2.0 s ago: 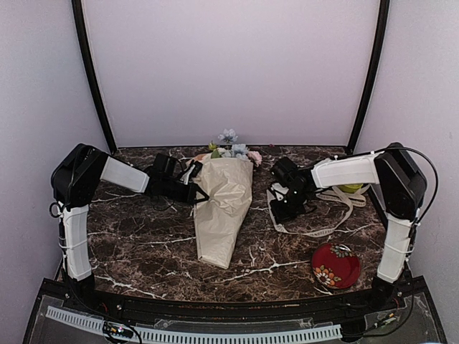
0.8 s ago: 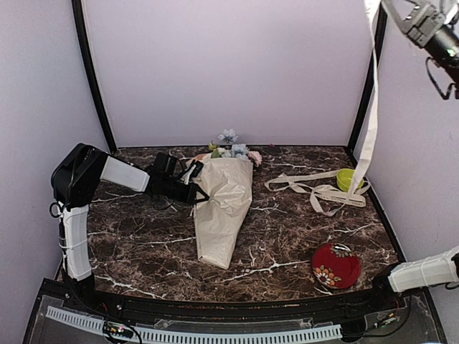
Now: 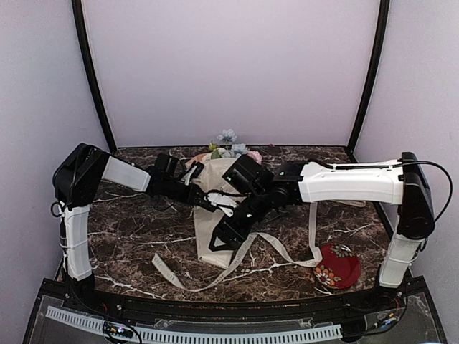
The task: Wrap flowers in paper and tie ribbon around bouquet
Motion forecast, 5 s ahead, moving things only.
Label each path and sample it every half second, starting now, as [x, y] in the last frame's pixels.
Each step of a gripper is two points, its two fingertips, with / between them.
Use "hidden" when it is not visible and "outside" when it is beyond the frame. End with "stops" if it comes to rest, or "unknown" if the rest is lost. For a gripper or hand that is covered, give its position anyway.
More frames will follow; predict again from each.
paper-wrapped flower bouquet: [223, 197] [223, 197] [223, 197] [223, 196] [223, 194] [222, 193] [222, 193] [220, 189] [220, 187] [222, 188] [222, 183]
cream printed ribbon: [262, 240] [258, 241] [255, 242] [255, 242] [255, 242] [255, 242] [255, 242] [255, 242] [249, 254] [232, 249] [230, 244]
robot's left gripper: [207, 199]/[207, 199] [207, 199]/[207, 199] [207, 199]/[208, 199] [207, 199]/[208, 200] [200, 188]/[206, 189] [215, 214]/[220, 223] [206, 280]/[208, 297] [198, 278]/[198, 278] [164, 246]/[164, 246] [137, 195]/[138, 196] [168, 207]/[169, 208]
robot's right gripper: [211, 248]/[221, 233] [245, 210]/[264, 216] [227, 213]/[240, 226] [227, 218]/[230, 221] [229, 219]/[229, 219] [229, 220]/[230, 221] [231, 221]/[231, 221] [230, 215]/[230, 215] [233, 211]/[233, 211] [235, 215]/[236, 215] [236, 203]/[236, 203]

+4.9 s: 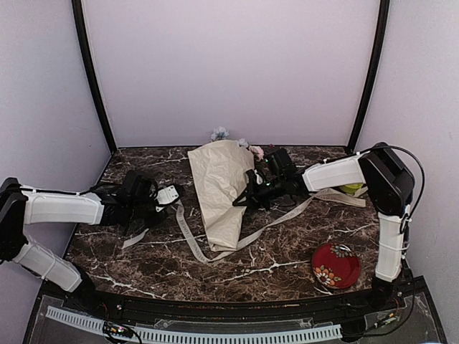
paper-wrapped flower bouquet: [222, 183] [222, 182] [224, 184] [230, 189] [233, 191] stops
cream printed ribbon: [229, 245] [232, 238] [233, 226] [231, 214] [237, 213] [242, 216] [242, 217] [242, 217] [243, 216] [244, 214] [236, 203]
robot's left gripper: [165, 206]/[165, 206] [156, 197]/[157, 197] [153, 163]/[153, 164] [155, 131]/[156, 131] [229, 163]/[229, 164] [232, 188]/[232, 188] [227, 196]/[227, 196] [226, 199]/[226, 200] [225, 200]/[225, 200] [222, 201]/[223, 202] [218, 203]/[218, 203]
robot's right gripper: [235, 204]/[235, 205] [236, 204]/[236, 204] [237, 201]/[237, 201] [240, 211]/[240, 211] [243, 218]/[243, 218] [244, 218]/[247, 219] [268, 200]/[279, 204] [326, 203]/[336, 208] [324, 199]/[328, 201] [333, 172]/[333, 172] [241, 136]/[242, 136]

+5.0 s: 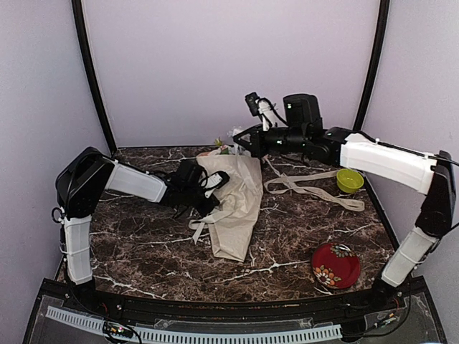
cream printed ribbon: [235, 202] [231, 207] [224, 206] [220, 205] [223, 204] [228, 202] [229, 201] [228, 200] [228, 200] [229, 200] [232, 199]
robot's left gripper: [218, 203]/[218, 203] [213, 205]/[213, 205] [205, 200]/[205, 201] [215, 176]/[216, 177] [220, 171]/[221, 171] [216, 185]/[217, 186] [209, 178]/[219, 190] [206, 171]/[211, 176] [212, 191]/[220, 198] [215, 196]/[219, 200] [213, 200]/[214, 201]
robot's right gripper: [236, 139]/[236, 139] [228, 179]/[228, 179] [222, 176]/[222, 176] [211, 190]/[211, 190] [211, 192]/[214, 192] [217, 190]/[219, 191] [220, 191]/[222, 192] [219, 190]/[221, 191] [219, 190]/[220, 191] [219, 190]/[220, 191] [226, 182]/[230, 184]

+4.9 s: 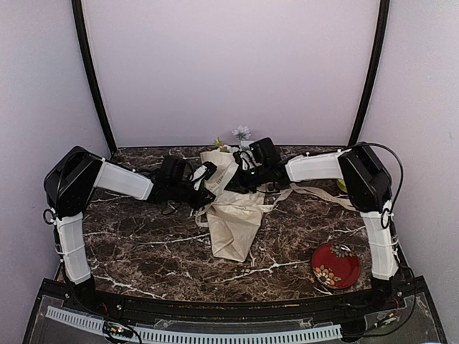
robot's left gripper: [215, 198]/[215, 199] [211, 200]/[211, 201] [211, 201]/[211, 201] [211, 202]/[211, 202] [211, 201]/[211, 202] [210, 196]/[210, 197] [206, 191]/[206, 191] [203, 176]/[209, 191] [216, 200]/[216, 210] [219, 206]/[220, 215] [221, 208]/[221, 216]
robot's right gripper: [222, 186]/[225, 188] [240, 184]/[246, 186] [270, 174]/[282, 174] [251, 184]/[264, 186] [240, 177]/[240, 177] [235, 168]/[235, 168] [238, 181]/[238, 181] [235, 183]/[235, 183] stops

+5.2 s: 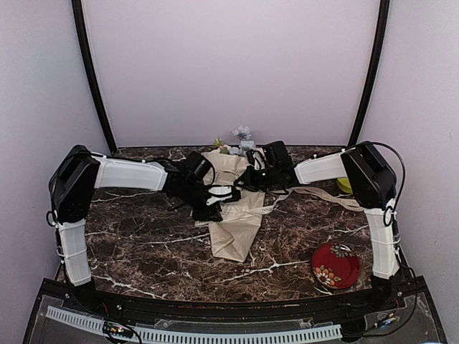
cream printed ribbon: [229, 207] [230, 202] [230, 198] [231, 195] [232, 195] [231, 194] [230, 195] [232, 196] [232, 196] [232, 195] [233, 192]
robot's left gripper: [220, 211]/[221, 220] [221, 212]/[221, 213] [228, 194]/[228, 195] [228, 185]/[228, 186] [228, 188]/[228, 189] [225, 183]/[225, 184] stops
robot's right gripper: [235, 184]/[235, 185] [235, 186]/[235, 186] [236, 191]/[236, 191] [234, 198]/[238, 199] [241, 198]/[247, 198] [234, 199]/[238, 199] [228, 208]/[235, 208] [244, 182]/[252, 182] [236, 191]/[242, 190] [237, 186]/[238, 186] [242, 165]/[242, 165]

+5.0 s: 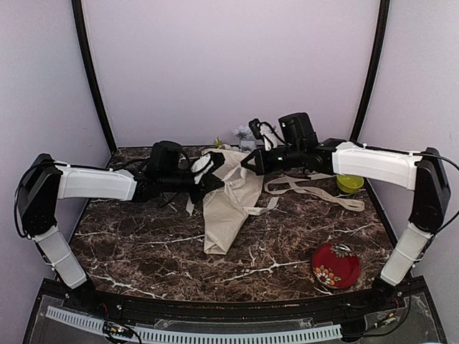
cream printed ribbon: [233, 192] [234, 197] [233, 197] [233, 197] [233, 197] [232, 197] [232, 196] [228, 196] [225, 193] [223, 192] [221, 192]
robot's right gripper: [243, 163]/[243, 163] [249, 144]/[250, 144] [243, 180]/[248, 179] [240, 199]/[246, 197] [256, 208]/[267, 204] [260, 215]/[261, 214] [250, 200]/[250, 200] [230, 197]/[230, 197] [218, 181]/[218, 181] [210, 180]/[218, 181] [227, 182]/[233, 182]

